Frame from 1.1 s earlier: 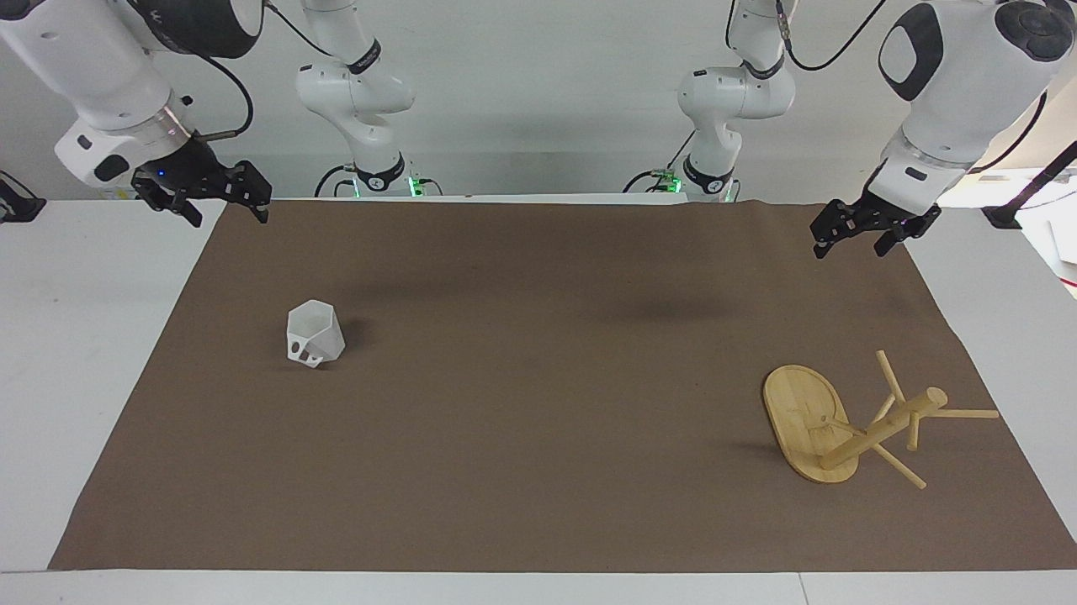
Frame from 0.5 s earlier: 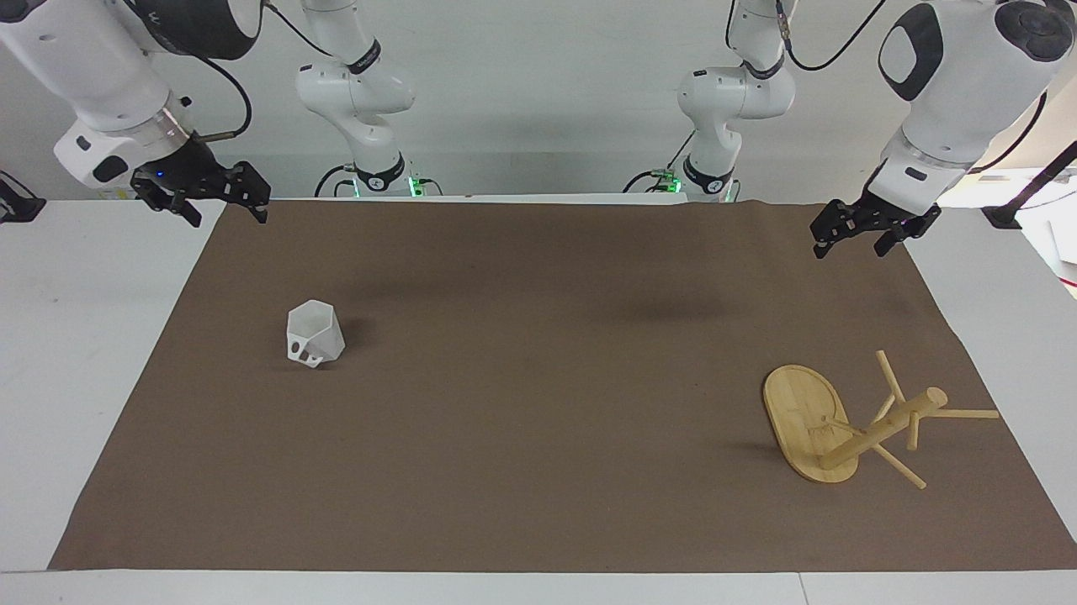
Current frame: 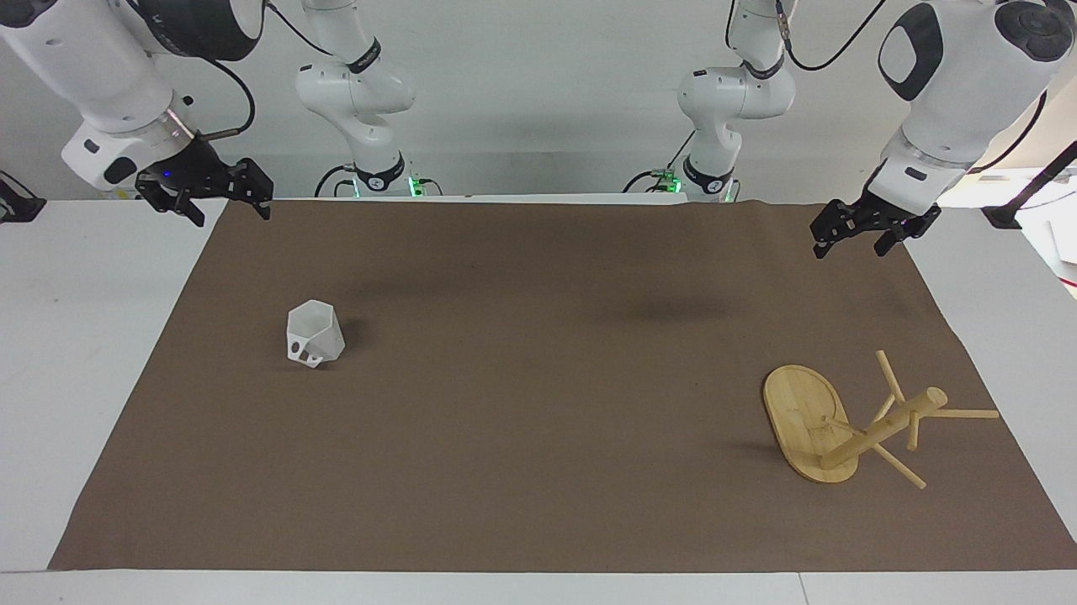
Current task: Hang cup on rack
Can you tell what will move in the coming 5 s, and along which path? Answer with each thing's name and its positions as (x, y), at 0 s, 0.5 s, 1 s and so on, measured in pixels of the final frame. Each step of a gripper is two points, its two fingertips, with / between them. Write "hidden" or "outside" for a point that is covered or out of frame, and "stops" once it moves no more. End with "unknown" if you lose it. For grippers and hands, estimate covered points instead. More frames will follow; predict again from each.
white faceted cup: (315, 333) (315, 333) (315, 333) (315, 333) (315, 333) (315, 333) (315, 333) (319, 332) (403, 334) (526, 336) (590, 321)
robot's left gripper: (823, 253)/(879, 249) (823, 253)/(879, 249) (823, 253)/(879, 249) (823, 253)/(879, 249) (823, 253)/(879, 249) (823, 253)/(879, 249) (823, 253)/(879, 249) (823, 253)/(879, 249) (823, 256)/(879, 253) (738, 278)/(790, 268) (635, 295)/(688, 286)
robot's right gripper: (202, 225)/(263, 214) (177, 279)/(222, 242) (245, 304)/(268, 262) (275, 337)/(295, 297) (285, 343)/(304, 304) (297, 347)/(315, 307) (316, 355)/(332, 316) (324, 355)/(338, 320) (383, 356)/(389, 321) (539, 361)/(546, 323) (591, 348)/(601, 311)

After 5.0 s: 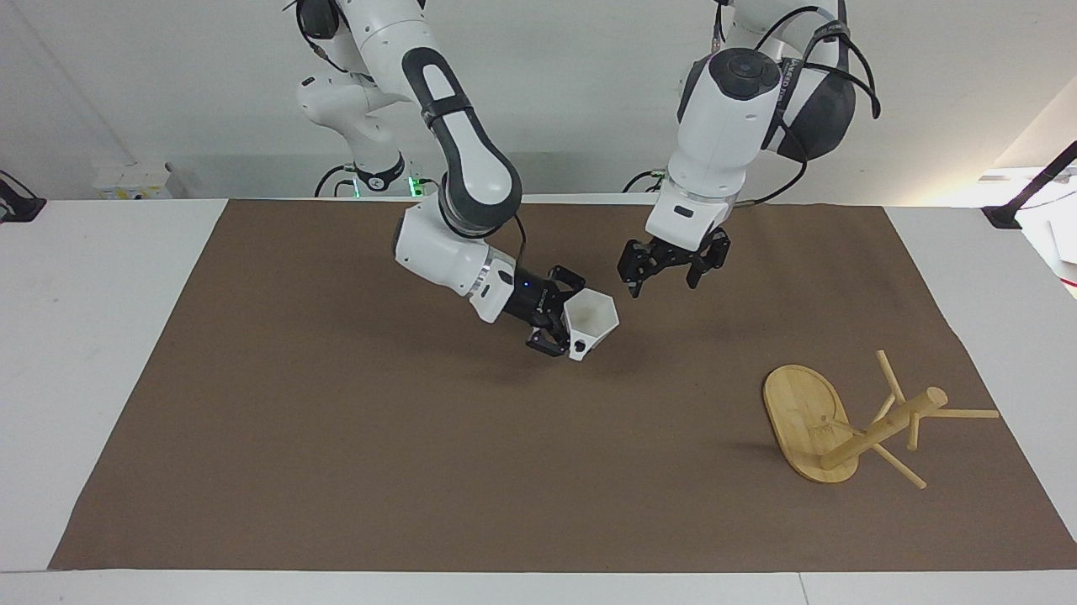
white faceted cup: (589, 321) (614, 314) (614, 314) (643, 331) (753, 398) (788, 414) (800, 417) (824, 440) stops
robot's left gripper: (637, 295)/(689, 286) (613, 308)/(653, 302) (635, 310)/(637, 310) (660, 321)/(662, 320) (768, 378)/(769, 377) (795, 399)/(796, 398) (802, 391)/(802, 390) (838, 395)/(839, 388) (831, 376)/(846, 350) (879, 281)/(925, 262) (876, 245)/(932, 234)
robot's right gripper: (590, 349)/(600, 312) (611, 339)/(621, 302) (613, 337)/(624, 301) (597, 342)/(612, 297) (473, 332)/(486, 287) (314, 336)/(332, 291) (232, 274)/(279, 236) (208, 211)/(268, 197) (199, 208)/(260, 201) stops

